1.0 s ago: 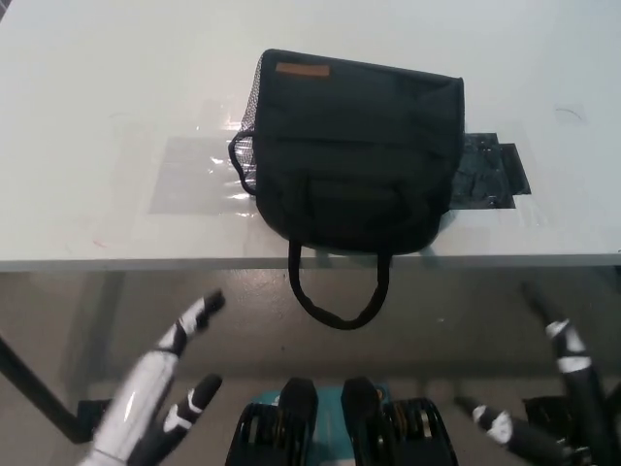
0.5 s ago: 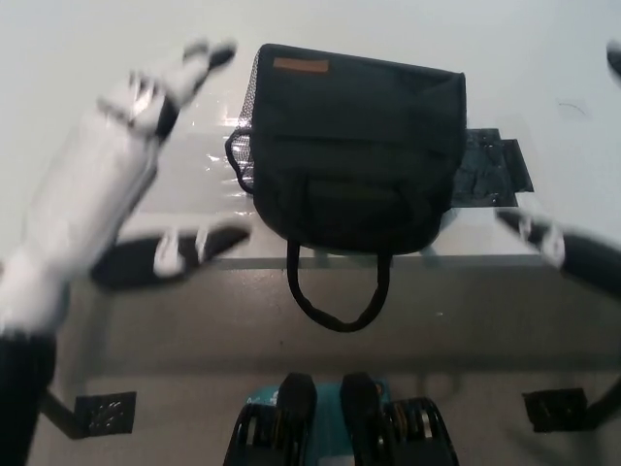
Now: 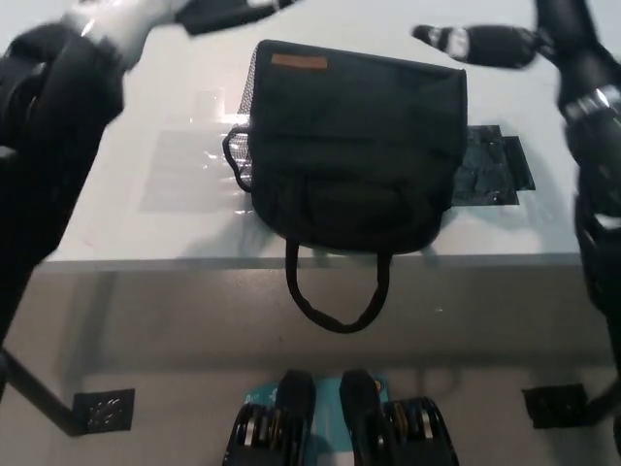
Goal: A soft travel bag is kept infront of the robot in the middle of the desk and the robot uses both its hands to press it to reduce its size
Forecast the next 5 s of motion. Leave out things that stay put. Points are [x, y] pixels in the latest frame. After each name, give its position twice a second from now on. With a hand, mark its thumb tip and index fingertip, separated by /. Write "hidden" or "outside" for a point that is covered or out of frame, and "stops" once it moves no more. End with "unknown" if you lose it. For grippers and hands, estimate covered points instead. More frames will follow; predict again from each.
black soft travel bag: [353, 149] [353, 149] [353, 149] [353, 149] [350, 152] [336, 171] [335, 200] [334, 209] [336, 206] [342, 191] [344, 186]
left robot hand: outside outside [333, 0]/[286, 0] [357, 1]/[310, 0] [342, 23]/[295, 9] [318, 92]/[267, 63] [303, 160]/[256, 129] [300, 180]/[258, 138] [301, 186]/[258, 140] outside outside
right robot hand: [413, 32]/[519, 0] [369, 18]/[432, 0] [375, 49]/[420, 0] [380, 57]/[414, 0] [381, 98]/[402, 13] [355, 150]/[384, 73] [348, 177]/[378, 98] [344, 190]/[375, 110] [343, 197]/[374, 114] outside outside

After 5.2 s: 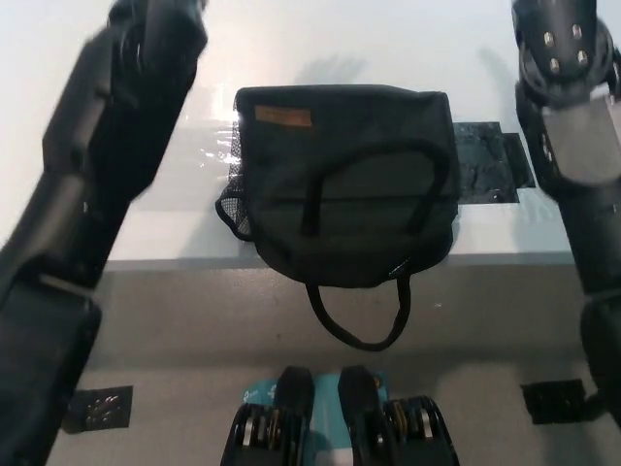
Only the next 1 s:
left robot hand: outside [253, 189]/[235, 117] [222, 317]/[216, 237]
right robot hand: outside [455, 162]/[537, 34] [457, 307]/[538, 187]

